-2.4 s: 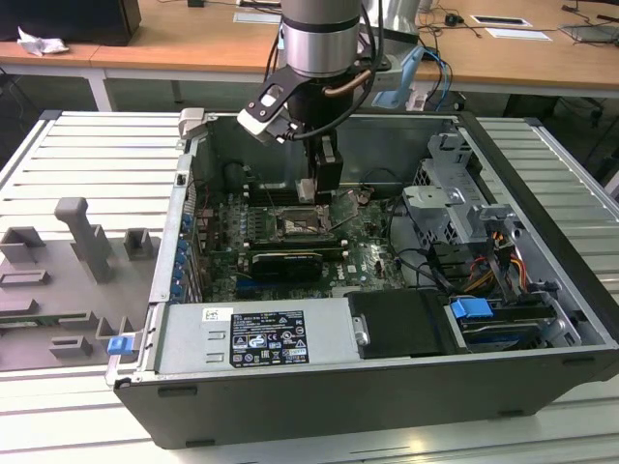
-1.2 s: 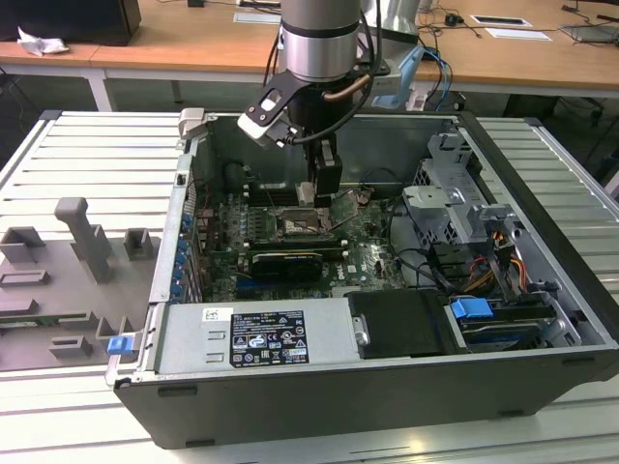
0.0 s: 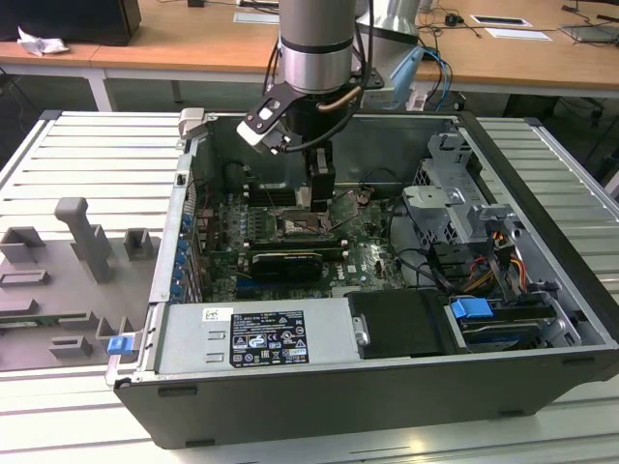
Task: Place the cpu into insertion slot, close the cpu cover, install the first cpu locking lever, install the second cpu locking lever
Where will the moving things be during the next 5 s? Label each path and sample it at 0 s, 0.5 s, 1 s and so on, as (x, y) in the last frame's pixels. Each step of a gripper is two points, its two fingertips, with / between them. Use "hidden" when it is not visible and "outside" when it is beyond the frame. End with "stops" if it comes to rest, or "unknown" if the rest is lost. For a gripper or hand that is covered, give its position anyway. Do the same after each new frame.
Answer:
silver CPU chip: (310, 197) (308, 198) (305, 200) (303, 205) (302, 212) (301, 216) stops
gripper: (319, 215)/(315, 194) (317, 213)/(314, 192) (311, 216)/(308, 196) (309, 220)/(305, 200) (305, 228)/(302, 208) (304, 232)/(301, 212) stops

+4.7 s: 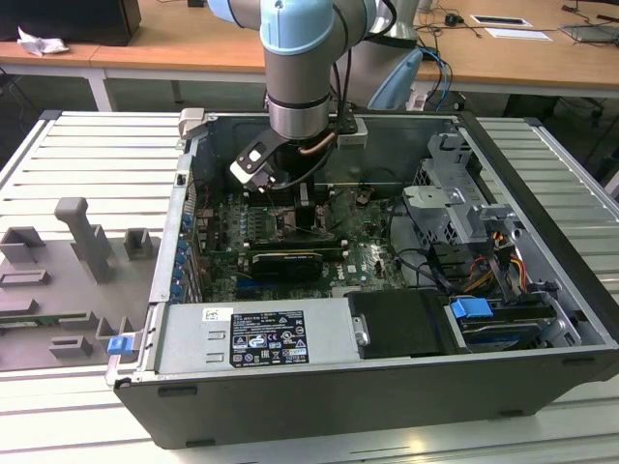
gripper: (304, 236)/(301, 217) (304, 238)/(301, 214) (304, 235)/(301, 212) (303, 228)/(302, 216) (303, 221)/(303, 221) (303, 220)/(303, 220) (303, 219)/(303, 219) (304, 218)/(304, 218) (307, 218)/(307, 218) (307, 214)/(307, 214) (308, 210)/(308, 210)

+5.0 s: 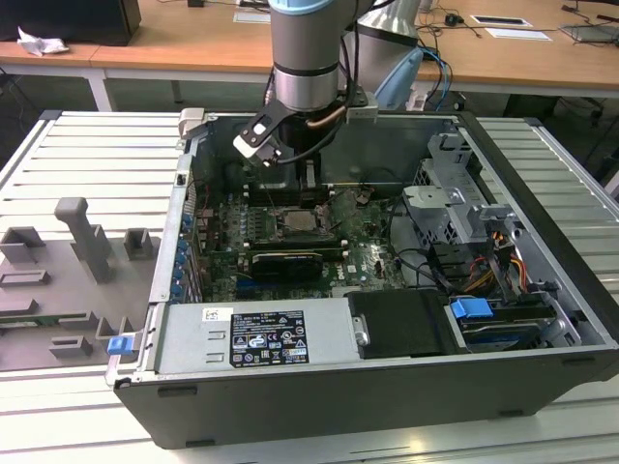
gripper: (308, 210)/(308, 210) (308, 209)/(308, 208) (308, 207)/(308, 206) (308, 203)/(308, 203) (309, 202)/(309, 202) (313, 202)/(313, 202) (313, 200)/(313, 200) (314, 198)/(314, 197) (314, 194)/(314, 194) stops

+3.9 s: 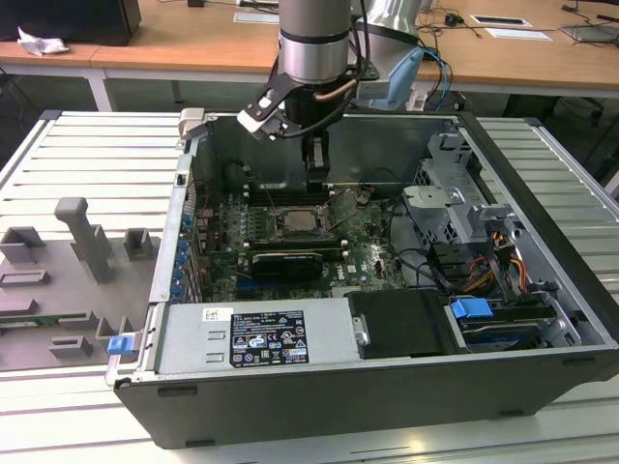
gripper: (314, 195)/(314, 194) (315, 191)/(315, 191) (316, 191)/(316, 191) (319, 191)/(319, 191) (321, 191)/(321, 191) (323, 191)/(323, 191) (328, 191)/(328, 191) (331, 191)/(330, 191) (334, 191)/(334, 191) stops

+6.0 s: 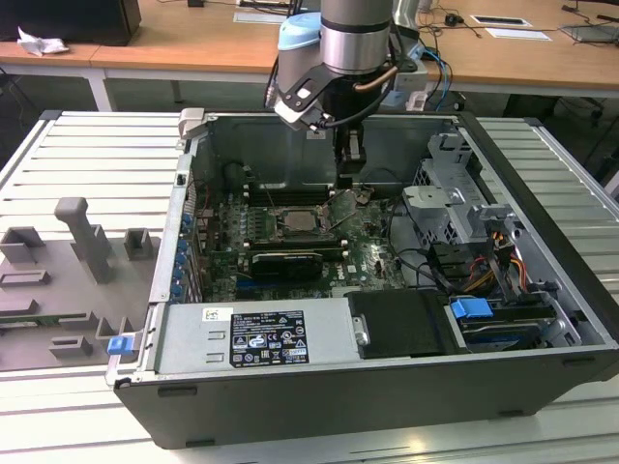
gripper: (344, 191)/(343, 191) (352, 191)/(352, 191) (358, 195)/(358, 195) (361, 198)/(361, 198) (367, 201)/(367, 201) (365, 205)/(365, 205) (357, 205)/(357, 205) stops

